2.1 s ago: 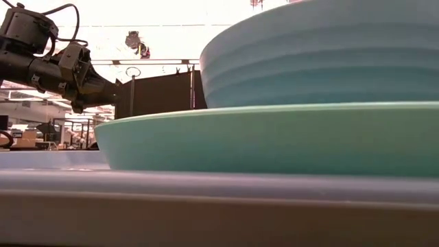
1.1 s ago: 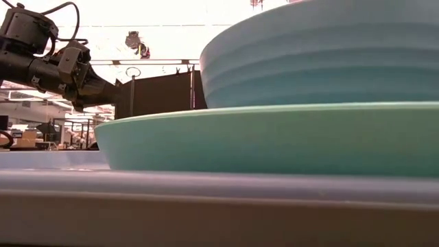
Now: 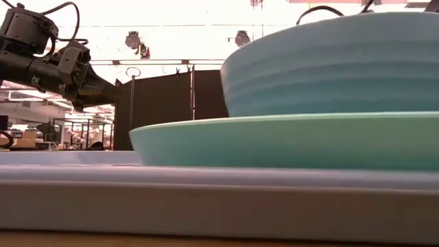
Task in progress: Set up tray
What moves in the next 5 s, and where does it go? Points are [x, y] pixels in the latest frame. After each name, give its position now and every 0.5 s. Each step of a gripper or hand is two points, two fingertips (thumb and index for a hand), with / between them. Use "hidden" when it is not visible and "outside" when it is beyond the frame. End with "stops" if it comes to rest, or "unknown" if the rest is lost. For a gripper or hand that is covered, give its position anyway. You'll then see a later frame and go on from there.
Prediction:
green plate: [295, 143] [314, 144] [318, 145] stops
blue ribbed bowl: [338, 79] [353, 89] [357, 92] stops
robot's left gripper: [123, 100]/[123, 92] [123, 99]/[123, 92] [124, 94]/[126, 82] [107, 104]/[115, 95] [88, 113]/[98, 106] [92, 110]/[101, 104] [60, 134]/[77, 128] [50, 149]/[70, 147] [56, 163]/[76, 162] [84, 160]/[102, 155] [97, 166]/[113, 162]
robot's right gripper: [351, 180]/[351, 180] [372, 182]/[372, 182] [358, 126]/[358, 126] [337, 50]/[334, 52] [351, 30]/[350, 31] [354, 51]/[354, 51] [348, 55]/[347, 56] stops

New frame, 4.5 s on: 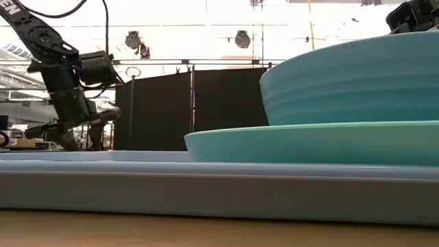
yellow cloth napkin: hidden hidden [131, 153] [134, 150] [141, 135] [141, 126] [124, 140] [118, 146] [116, 149] [120, 154] [133, 156]
robot's left gripper: [84, 160]/[102, 155] [97, 166]/[113, 162] [109, 166]/[110, 165] [126, 141]/[127, 141] [133, 119]/[134, 119] [124, 110]/[125, 110] [105, 135]/[105, 135] [57, 158]/[57, 158] [86, 162]/[86, 162] [83, 173]/[92, 163] [63, 143]/[76, 123]

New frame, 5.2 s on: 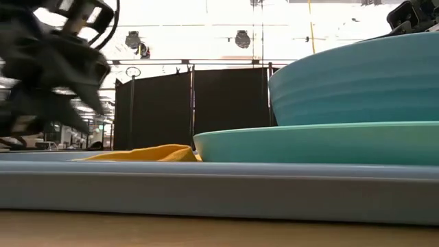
yellow cloth napkin: [139, 156] [139, 156] [139, 156] [129, 156] [116, 156] [111, 156] stops
gloved hand: outside outside outside outside outside outside outside outside outside [82, 141]/[79, 148] [124, 151]/[121, 157]
robot's left gripper: [93, 133]/[105, 115] [163, 105]/[163, 105] [162, 156]/[162, 156] [129, 170]/[129, 170] [120, 172]/[120, 172] [125, 163]/[125, 163] [18, 89]/[18, 89] outside outside outside outside
robot's right gripper: [352, 53]/[351, 53] [352, 53]/[351, 53] [351, 54]/[351, 54] [351, 54]/[351, 54] [351, 54]/[351, 54] [351, 54]/[351, 54] [350, 59]/[350, 59] [350, 59]/[350, 59] [350, 62]/[350, 62] stops

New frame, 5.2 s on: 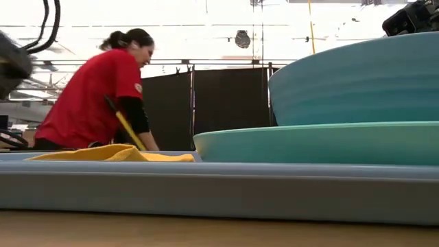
yellow cloth napkin: [111, 156] [111, 156] [111, 156] [111, 156] [111, 156] [111, 156] [111, 156] [111, 156] [111, 156] [118, 156] [126, 156]
fork with orange handle: hidden hidden hidden hidden hidden hidden [29, 107] [68, 128] [95, 150] [102, 156] [106, 155]
gloved hand: [152, 158]/[150, 163] [155, 150]/[151, 156] [157, 142]/[152, 148] [178, 136]/[175, 143] [223, 130]/[220, 135] [246, 133]/[243, 138] outside outside outside outside outside
robot's left gripper: outside outside outside outside outside outside outside [103, 128]/[105, 127] [118, 154]/[119, 154] [115, 160]/[118, 159] [110, 160]/[126, 156]

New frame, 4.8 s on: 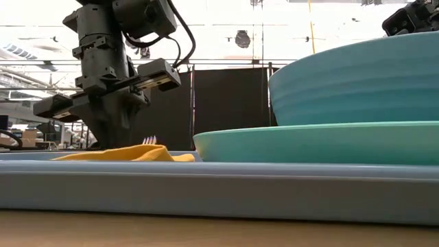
robot's left gripper: [116, 159]/[122, 157] [113, 142]/[133, 133] [178, 115]/[189, 106] [197, 127]/[202, 125] [197, 141]/[204, 139] [206, 151]/[215, 149] [201, 155]/[211, 153] [195, 156]/[205, 155] [194, 167]/[203, 167] [198, 151]/[199, 151] [209, 99]/[209, 98]
robot's right gripper: [351, 64]/[350, 64] [351, 64]/[350, 64] [350, 59]/[349, 59] [349, 59]/[349, 59] [349, 58]/[349, 58] [349, 54]/[349, 54] stops

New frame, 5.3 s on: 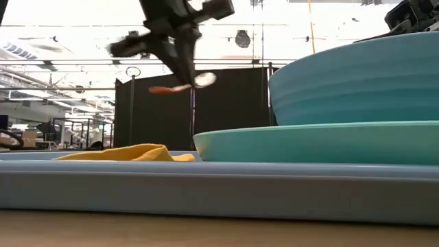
yellow cloth napkin: [126, 156] [132, 157] [142, 159] stops
spoon with orange handle: [183, 86] [163, 114] [144, 152] [143, 156] stops
robot's left gripper: [192, 89]/[193, 88] [162, 133]/[163, 132] [150, 158]/[152, 158] [149, 161]/[151, 161] [145, 163]/[158, 159] [155, 99]/[164, 95] [155, 120]/[160, 119] [155, 146]/[159, 145] [157, 156]/[161, 156] [151, 159]/[156, 158] [139, 162]/[143, 162]

